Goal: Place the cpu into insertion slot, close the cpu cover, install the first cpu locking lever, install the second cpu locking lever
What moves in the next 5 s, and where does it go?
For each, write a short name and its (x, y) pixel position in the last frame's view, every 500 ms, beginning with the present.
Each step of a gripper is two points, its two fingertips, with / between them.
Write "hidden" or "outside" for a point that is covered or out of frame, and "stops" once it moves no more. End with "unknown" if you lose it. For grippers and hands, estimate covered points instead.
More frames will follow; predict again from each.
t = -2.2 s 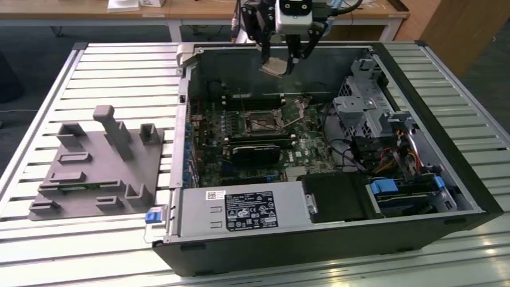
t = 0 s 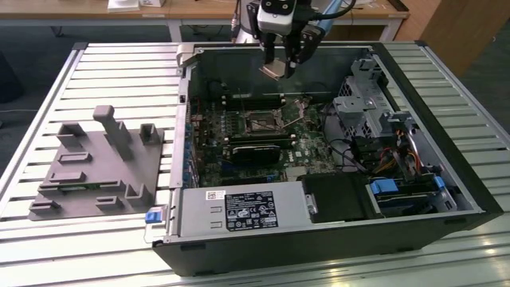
gripper: (287, 82)/(269, 71) (286, 83)/(270, 72) (286, 84)/(271, 72) (285, 85)/(272, 72) (285, 86)/(273, 72) (284, 86)/(273, 73) (284, 87)/(274, 73) (283, 88)/(275, 73) stops

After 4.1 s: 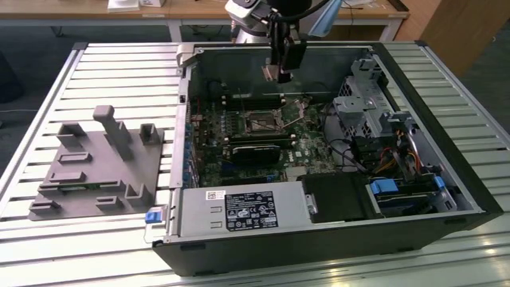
silver cpu chip: (274, 73) (274, 74) (274, 76) (275, 79) (276, 82) (277, 84) (276, 86) (276, 88) (276, 90) stops
gripper: (282, 89)/(276, 74) (281, 89)/(277, 75) (281, 92)/(277, 77) (281, 95)/(277, 80) (283, 96)/(279, 81) (283, 99)/(279, 84) (283, 101)/(278, 86) (282, 103)/(278, 88) (282, 104)/(278, 90) stops

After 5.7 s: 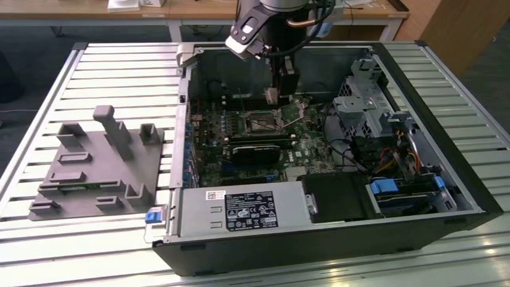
silver cpu chip: (275, 96) (275, 97) (275, 98) (274, 100) (274, 101) (274, 103) (274, 104) stops
gripper: (282, 110)/(277, 95) (282, 111)/(277, 97) (281, 112)/(277, 98) (281, 114)/(277, 99) (281, 115)/(277, 101) (281, 117)/(277, 102) (281, 118)/(277, 104) stops

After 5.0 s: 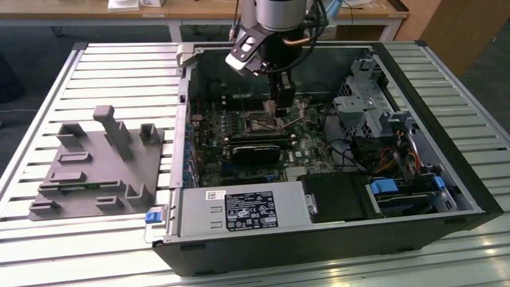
silver cpu chip: (273, 107) (273, 107) (272, 108) (271, 108) (270, 109) (269, 109) (268, 109) (267, 110) (266, 111) stops
gripper: (280, 121)/(275, 107) (279, 121)/(275, 107) (279, 122)/(275, 108) (277, 122)/(273, 108) (277, 123)/(273, 109) (276, 122)/(272, 109) (274, 123)/(270, 109) (273, 123)/(269, 110) (271, 124)/(268, 111) stops

